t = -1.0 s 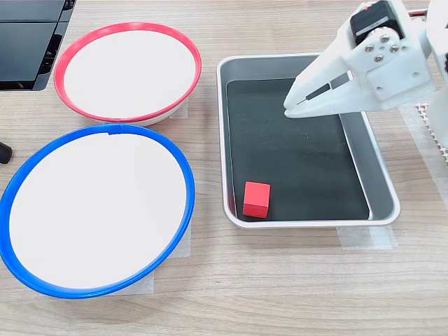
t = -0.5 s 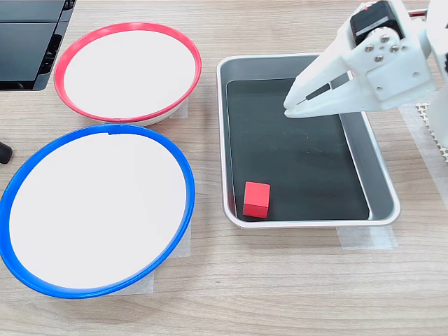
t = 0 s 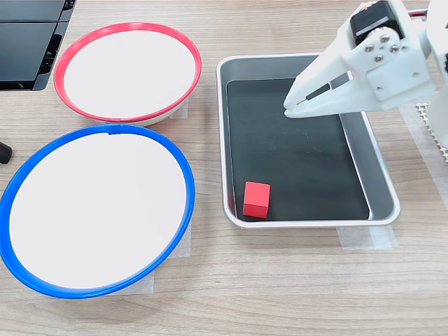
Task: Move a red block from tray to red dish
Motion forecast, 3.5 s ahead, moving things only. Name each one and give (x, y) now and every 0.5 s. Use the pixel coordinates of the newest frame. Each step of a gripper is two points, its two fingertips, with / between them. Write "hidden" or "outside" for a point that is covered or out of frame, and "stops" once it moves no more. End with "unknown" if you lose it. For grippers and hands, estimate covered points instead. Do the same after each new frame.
red block: (256, 200) (256, 200) (256, 200) (260, 197) (264, 155) (190, 44) (143, 76) (125, 90)
white robot gripper: (286, 106)/(286, 114) (316, 112)/(323, 118) (261, 171)/(295, 174) (239, 187)/(277, 189) (246, 149)/(278, 148) (182, 29)/(209, 34) (159, 26)/(173, 33) (229, 76)/(234, 84)

